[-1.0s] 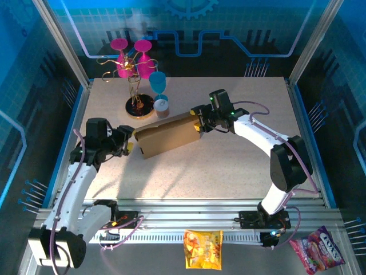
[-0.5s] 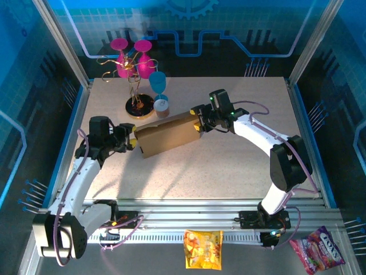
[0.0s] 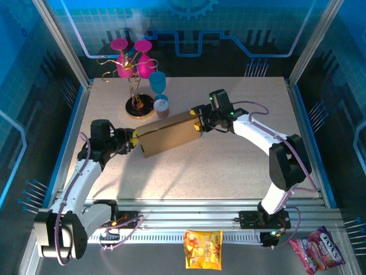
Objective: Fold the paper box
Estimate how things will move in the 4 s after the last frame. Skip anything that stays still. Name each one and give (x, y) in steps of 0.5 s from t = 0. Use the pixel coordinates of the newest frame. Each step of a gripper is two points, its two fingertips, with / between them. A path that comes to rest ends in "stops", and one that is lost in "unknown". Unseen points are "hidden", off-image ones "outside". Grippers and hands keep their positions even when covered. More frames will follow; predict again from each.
brown cardboard box: (169, 133) (170, 132) (170, 131) (170, 131) (184, 139) (185, 144) stops
robot's left gripper: (137, 138)/(136, 133) (138, 138)/(138, 136) (138, 138)/(138, 136) (138, 138)/(138, 135) (151, 153)/(151, 150) (138, 156)/(146, 137) (106, 153)/(126, 145) (110, 144)/(129, 140) (114, 129)/(133, 126)
robot's right gripper: (192, 114)/(195, 125) (194, 111)/(199, 124) (199, 110)/(202, 119) (201, 114)/(202, 117) (217, 128)/(220, 134) (233, 122)/(248, 136) (243, 142)/(264, 143) (235, 130)/(255, 127) (237, 129)/(257, 127)

